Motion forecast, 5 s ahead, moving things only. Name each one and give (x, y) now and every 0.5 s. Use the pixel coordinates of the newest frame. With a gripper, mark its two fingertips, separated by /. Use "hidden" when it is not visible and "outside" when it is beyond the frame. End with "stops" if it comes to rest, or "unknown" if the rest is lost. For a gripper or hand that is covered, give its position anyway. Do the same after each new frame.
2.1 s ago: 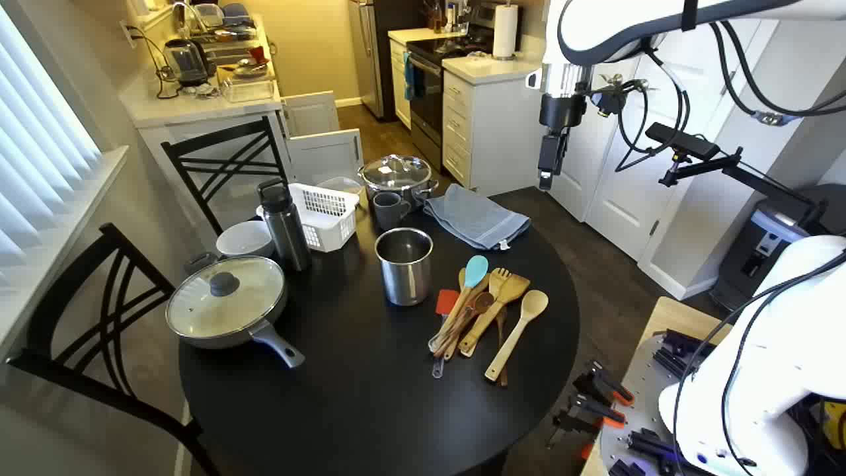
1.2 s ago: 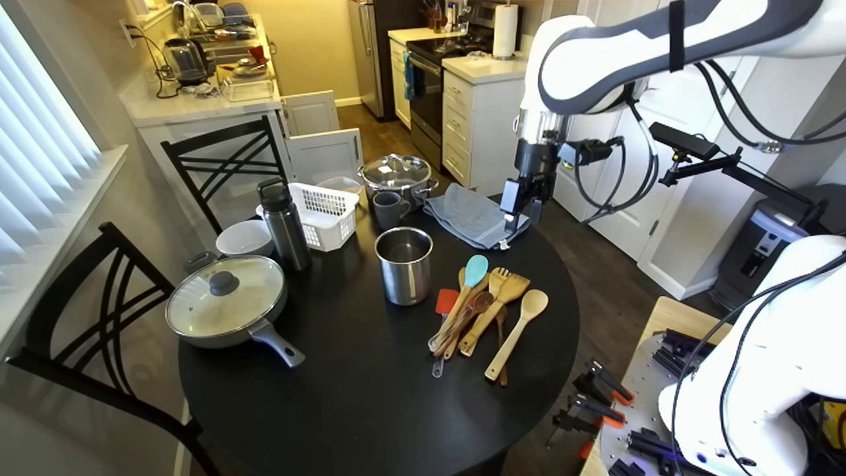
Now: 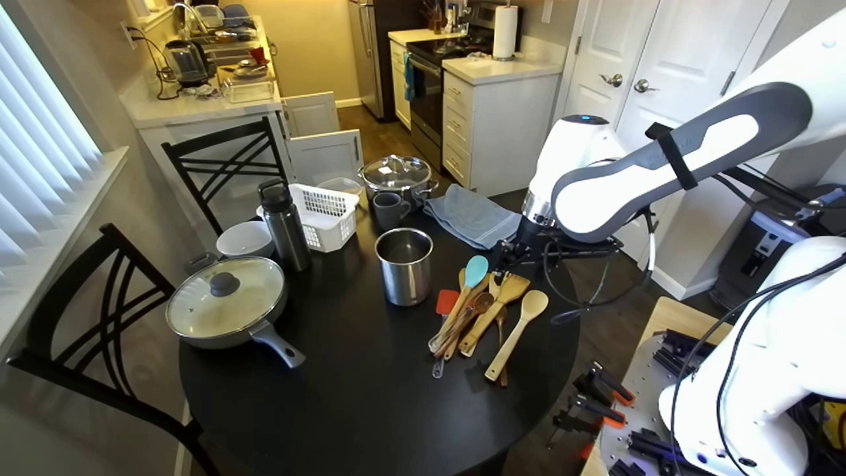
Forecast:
light wooden spoon: (517, 333) (517, 333) (517, 333) (517, 333) (517, 333) (519, 331) (523, 329) (526, 327) (516, 283) (484, 208) (466, 152)
gripper: (536, 280)/(499, 282) (523, 294)/(485, 289) (530, 316)/(493, 304) (536, 331)/(500, 317) (544, 344)/(508, 330) (540, 340)/(512, 326) (528, 335)/(516, 328) (531, 328)/(521, 323) (528, 276)/(518, 272) (492, 218)/(482, 212) (476, 141)/(467, 133)

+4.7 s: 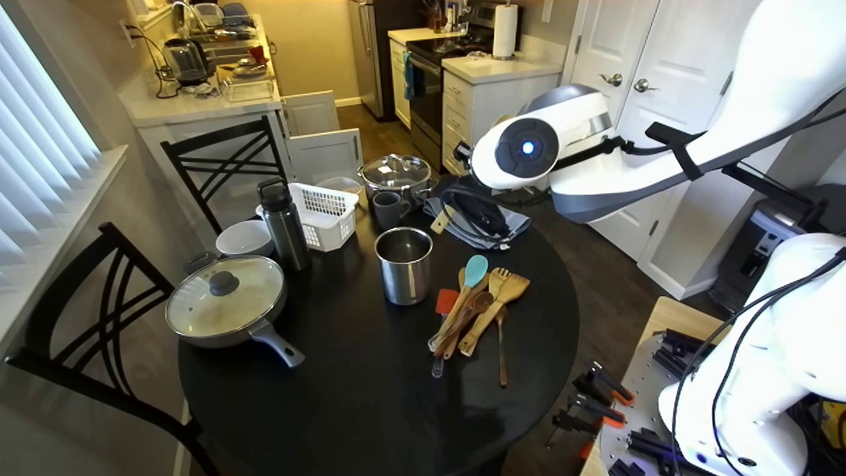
light wooden spoon: (468, 167) (462, 143) (440, 165) (424, 186) (416, 207) (411, 228) (408, 238) stops
gripper: (482, 174)/(473, 167) (471, 146)/(462, 139) (451, 183)/(442, 178) (433, 185)/(424, 180) (418, 204)/(409, 201) (419, 218)/(401, 214) (429, 228)/(395, 218) (461, 257)/(426, 245) (505, 314)/(471, 301) (511, 335)/(479, 319) (504, 321)/(473, 304)

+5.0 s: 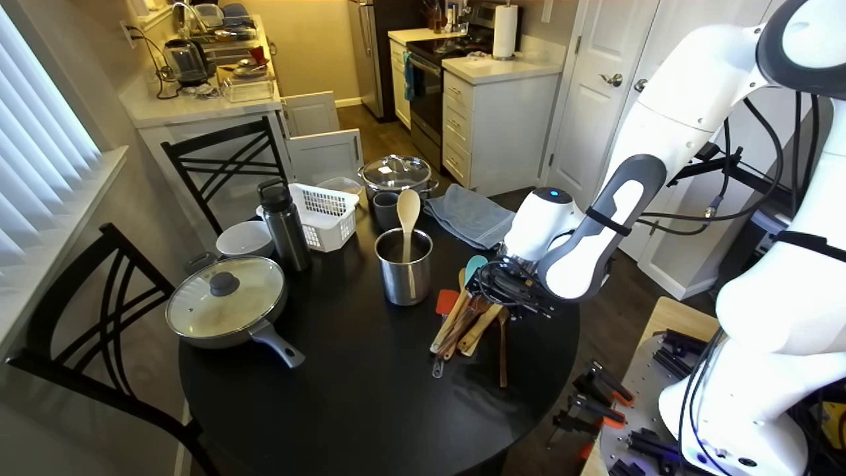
wide-handled wooden spatula: (494, 312) (494, 312) (494, 312) (494, 312) (494, 312) (494, 312) (492, 312) (490, 309) (501, 290) (490, 258) (476, 223)
gripper: (504, 321)/(473, 304) (521, 310)/(489, 294) (537, 311)/(504, 296) (539, 305)/(508, 291) (532, 305)/(501, 292) (521, 301)/(491, 290) (506, 305)/(489, 299) (499, 305)/(488, 302) (509, 276)/(496, 274) (510, 237)/(497, 235) (488, 206)/(475, 202)

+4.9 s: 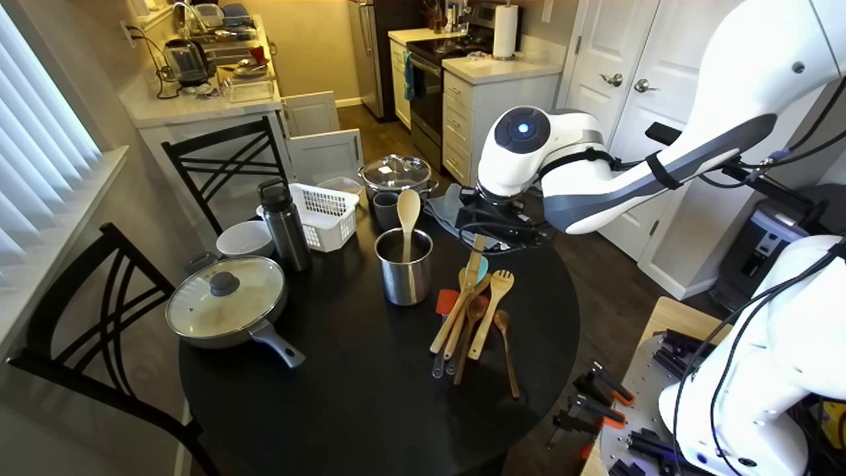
wide-handled wooden spatula: (480, 230) (453, 177) (433, 171) (420, 186) (419, 229) (419, 242) stops
gripper: (492, 213)/(479, 210) (462, 158)/(448, 154) (444, 152)/(430, 148) (429, 169)/(415, 165) (432, 182)/(408, 175) (440, 188)/(404, 178) (445, 211)/(408, 203) (475, 251)/(437, 247) (506, 289)/(470, 283) (506, 299)/(472, 291) (494, 293)/(464, 286)

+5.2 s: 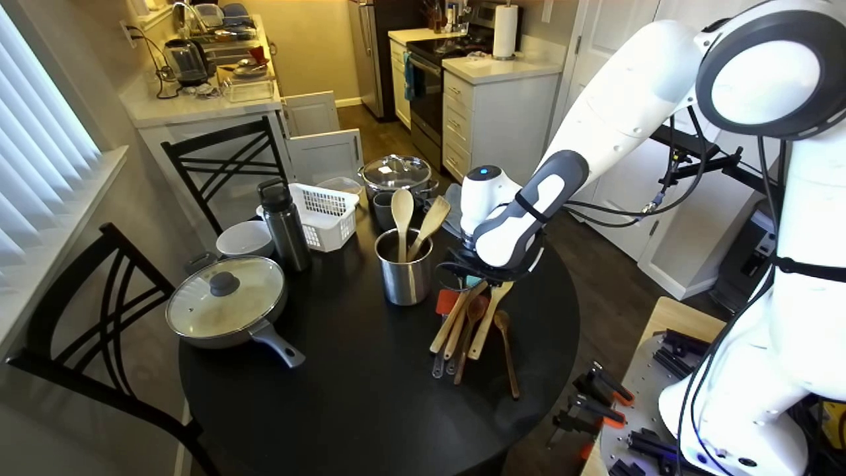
blue spoon with wooden handle: (460, 301) (465, 301) (470, 303) (472, 305) (473, 307) (476, 306) (472, 290) (464, 253) (457, 216) (450, 204) (444, 196)
reddish-brown wooden spoon: (468, 338) (477, 339) (484, 340) (487, 343) (486, 342) (489, 353) stops
small red silicone spatula: (467, 333) (475, 335) (482, 337) (485, 339) stops
gripper: (490, 292)/(466, 285) (480, 288)/(472, 285) (476, 287)/(474, 286) (484, 294)/(466, 290) (489, 303)/(471, 299) (483, 302)/(475, 301) (475, 283)/(467, 282) (463, 239)/(454, 239) (458, 209)/(449, 208) (465, 187)/(457, 183) (451, 147)/(443, 142)

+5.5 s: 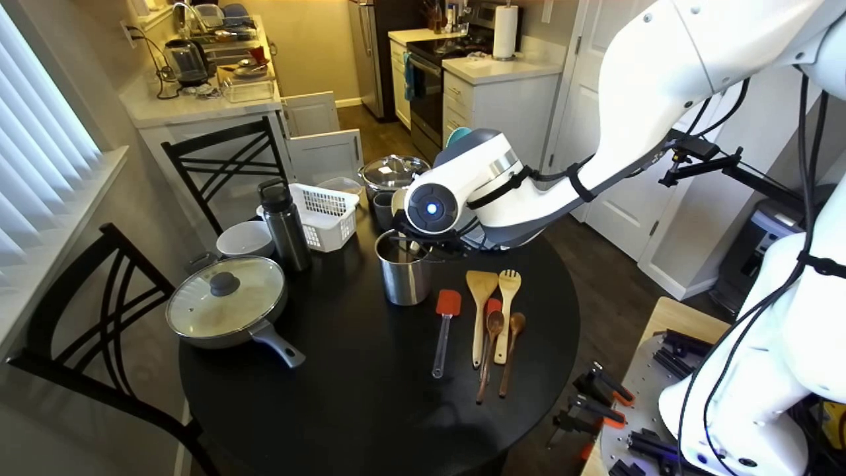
blue spoon with wooden handle: (438, 188) (431, 218) (427, 241) stops
reddish-brown wooden spoon: (489, 354) (489, 354) (489, 354) (489, 354) (489, 354) (477, 348) (478, 338) stops
dark brown wooden spoon: (510, 352) (510, 352) (510, 352) (510, 352) (510, 352) (510, 352) (510, 352) (510, 352) (519, 354) (530, 357) (537, 358)
gripper: (446, 183)/(438, 179) (447, 205)/(438, 202) (441, 223)/(416, 213) (474, 263)/(439, 252) (519, 306)/(483, 299) (528, 316)/(494, 309) (530, 304)/(496, 298) (532, 306)/(501, 301) (523, 307)/(507, 305) (517, 307)/(507, 306) (515, 270)/(505, 269)

